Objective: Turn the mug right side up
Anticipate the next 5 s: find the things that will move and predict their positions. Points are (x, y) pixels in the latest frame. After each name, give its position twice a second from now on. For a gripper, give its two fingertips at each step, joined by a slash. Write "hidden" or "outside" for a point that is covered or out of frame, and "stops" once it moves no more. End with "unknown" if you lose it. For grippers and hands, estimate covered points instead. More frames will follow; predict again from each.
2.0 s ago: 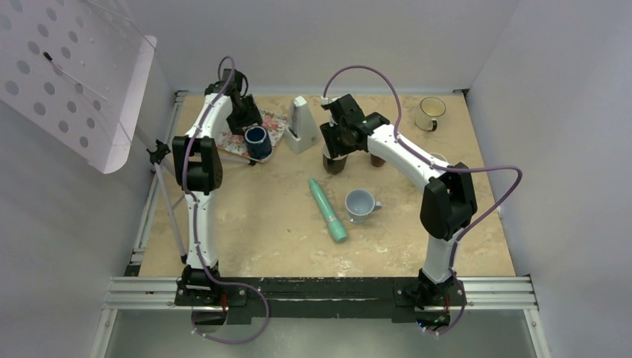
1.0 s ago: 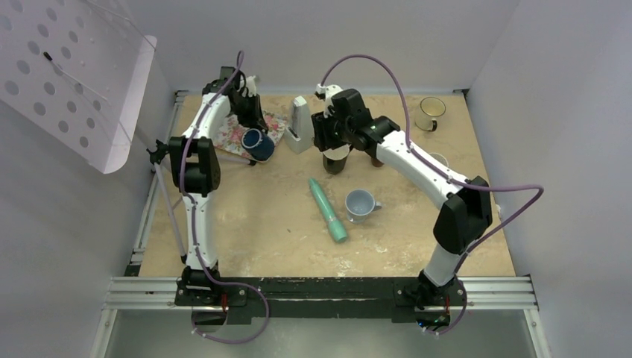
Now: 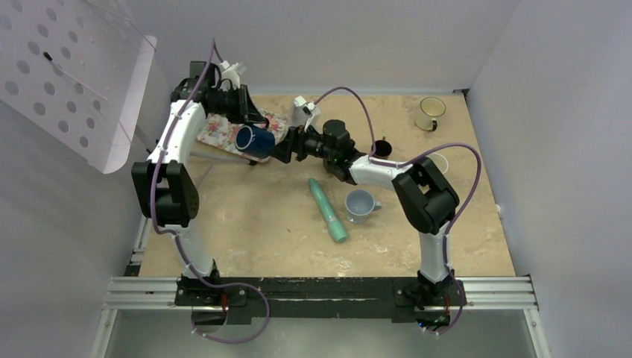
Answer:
dark blue mug: (256, 140) (262, 134) (269, 130) (285, 140) hidden hidden (278, 213) stops
robot's left gripper: (263, 121)/(265, 120) (272, 113)/(273, 112) (271, 114)/(278, 109) (260, 117)/(276, 114) (227, 96)/(253, 99) (213, 95)/(238, 106) (223, 87)/(239, 108) (239, 110)/(250, 129) (236, 98)/(250, 118) (220, 84)/(234, 105) (223, 93)/(236, 111)
robot's right gripper: (267, 152)/(280, 146) (267, 146)/(274, 137) (267, 137)/(267, 136) (284, 152)/(284, 151) (275, 218)/(275, 217) (280, 230)/(280, 208) (276, 225)/(279, 196) (279, 224)/(283, 194) (279, 223)/(283, 193) (273, 205)/(285, 175) (273, 201)/(286, 171)

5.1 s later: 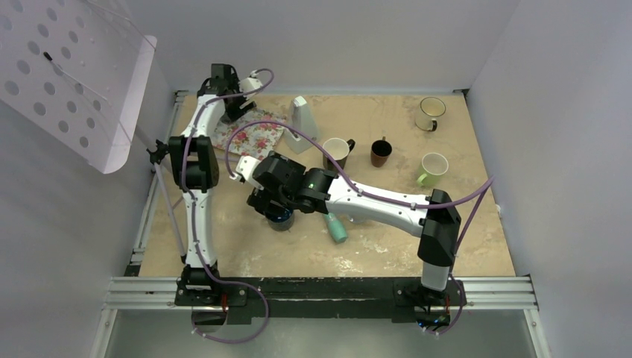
small grey mug: (228, 114) (244, 131) (240, 135) (240, 135) (240, 135) (242, 139) (246, 138) (251, 125) (254, 124) (257, 125) (325, 119)
robot's left gripper: (226, 97)/(239, 115) (242, 118)/(253, 137) (221, 85)/(241, 103) (210, 117)/(229, 110) (222, 135)/(235, 122) (228, 138)/(234, 132) (238, 132)/(240, 130) (254, 110)/(256, 109) (264, 106)/(266, 105) (264, 115)/(271, 108) (250, 128)/(268, 119)
robot's right gripper: (274, 200)/(287, 170) (274, 199)/(288, 169) (273, 197)/(287, 168) (271, 198)/(285, 169) (272, 199)/(286, 170) (269, 199)/(283, 170) (270, 198)/(285, 169) (274, 156)/(297, 137) (260, 142)/(274, 129) (257, 136)/(258, 135) (325, 128)/(327, 127)

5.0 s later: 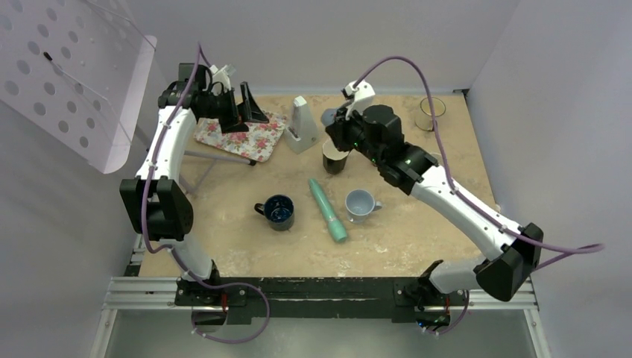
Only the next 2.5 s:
small grey mug: (332, 119) hidden (369, 119) stops
robot's left gripper: (249, 129)/(268, 120) (236, 142)/(259, 137) (231, 144)/(255, 141) (231, 142)/(255, 140) (226, 122)/(252, 134) (218, 151)/(246, 164)
robot's right gripper: (330, 127)/(332, 126) (372, 96)/(374, 96) (363, 126)/(365, 126) (351, 117)/(373, 112) (384, 90)/(416, 85) (410, 148)/(442, 149)

